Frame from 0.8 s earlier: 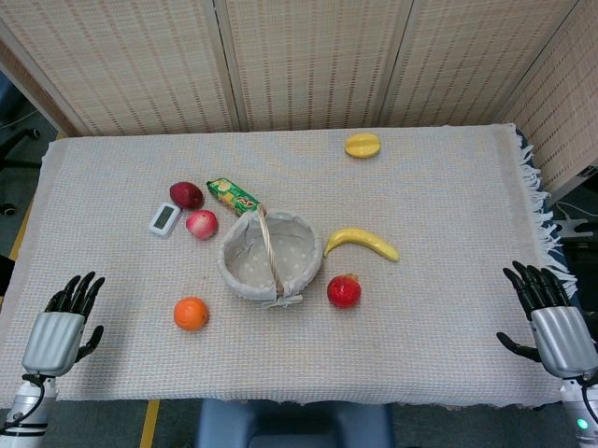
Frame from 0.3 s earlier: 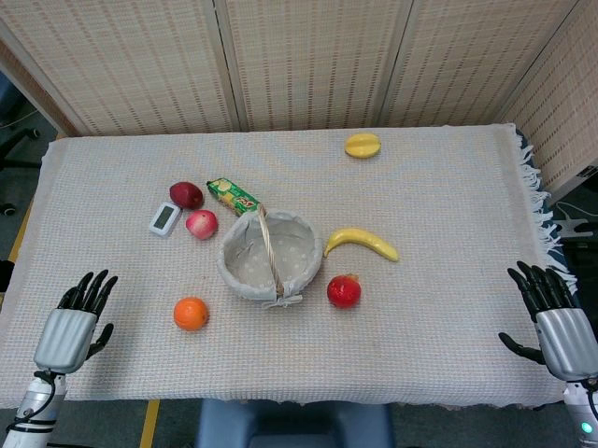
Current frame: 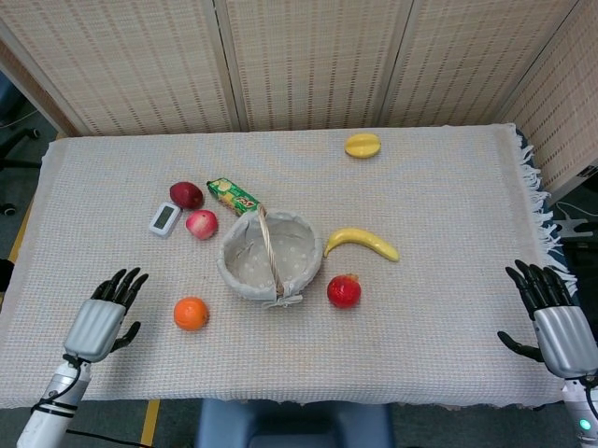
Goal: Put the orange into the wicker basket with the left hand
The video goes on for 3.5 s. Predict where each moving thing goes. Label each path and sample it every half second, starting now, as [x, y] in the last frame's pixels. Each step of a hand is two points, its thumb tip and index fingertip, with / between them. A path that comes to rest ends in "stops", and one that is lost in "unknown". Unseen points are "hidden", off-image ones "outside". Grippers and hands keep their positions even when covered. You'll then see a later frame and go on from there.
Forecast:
orange: [191, 314] [191, 314] [192, 306] [189, 294] [141, 250] [216, 249] [259, 252] [293, 255]
left hand: [138, 323]/[147, 275] [179, 334]/[193, 287] [191, 323]/[204, 279] [190, 311]/[198, 277] [146, 268]/[145, 230] [218, 266]/[224, 230] [206, 268]/[214, 226] [197, 270]/[206, 224]

